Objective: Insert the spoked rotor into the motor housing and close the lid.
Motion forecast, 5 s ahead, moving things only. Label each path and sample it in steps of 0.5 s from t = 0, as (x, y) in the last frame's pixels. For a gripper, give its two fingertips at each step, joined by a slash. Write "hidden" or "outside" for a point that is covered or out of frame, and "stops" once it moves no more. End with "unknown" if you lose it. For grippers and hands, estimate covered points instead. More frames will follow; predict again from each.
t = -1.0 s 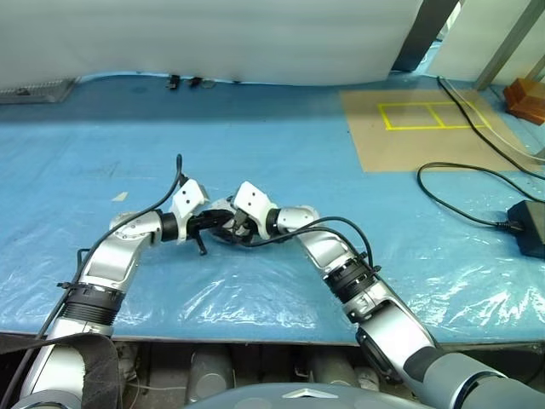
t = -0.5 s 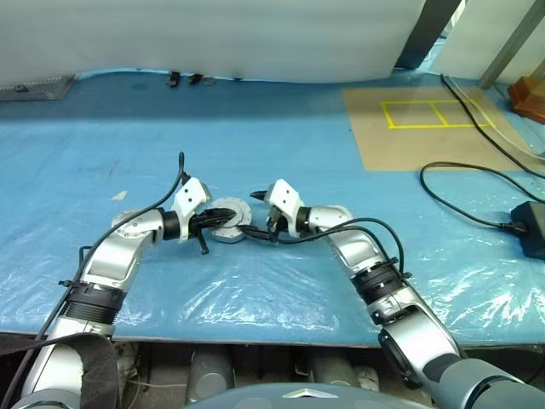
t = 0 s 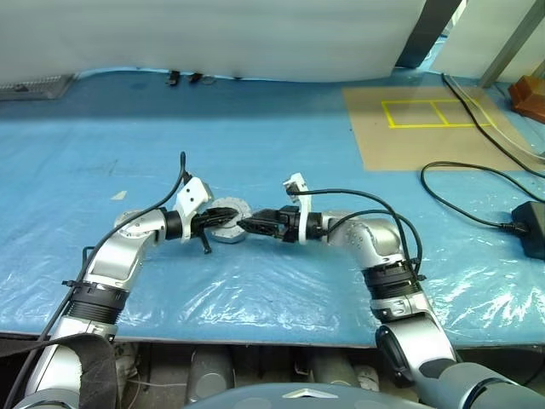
round silver motor housing with lid: (229, 220) (229, 219) (228, 219) (226, 218) (231, 210) (241, 186) (232, 168) (219, 166) (213, 164) (206, 162) (137, 172)
left gripper: (238, 212)/(232, 223) (236, 210)/(230, 222) (233, 209)/(228, 221) (230, 202)/(226, 216) (213, 177)/(210, 187) (209, 173)/(207, 183) (219, 163)/(218, 175) (224, 155)/(223, 170) (220, 149)/(219, 165) (209, 146)/(209, 162) (135, 157)/(140, 170)
right gripper: (241, 220)/(237, 223) (235, 213)/(238, 223) (230, 207)/(239, 222) (239, 206)/(240, 217) (247, 199)/(246, 210) (258, 178)/(257, 189) (252, 163)/(250, 174) (241, 163)/(240, 174) (241, 159)/(242, 173) (249, 151)/(254, 170) (249, 150)/(255, 168)

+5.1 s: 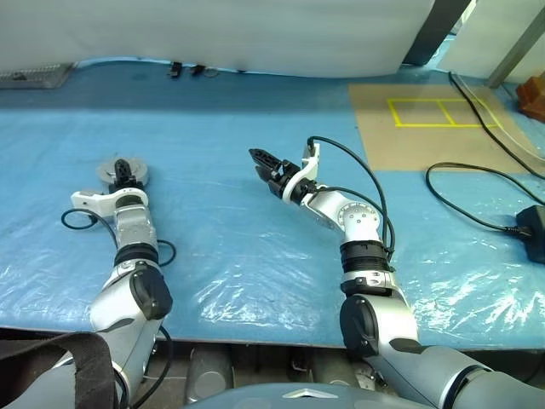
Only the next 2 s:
left gripper: (120, 159)/(126, 171) (118, 156)/(126, 174) (98, 170)/(114, 190) (198, 158)/(223, 180) (218, 186)/(240, 210)
right gripper: (249, 150)/(255, 167) (245, 153)/(253, 169) (247, 173)/(250, 182) (284, 191)/(265, 203) (295, 187)/(272, 210)

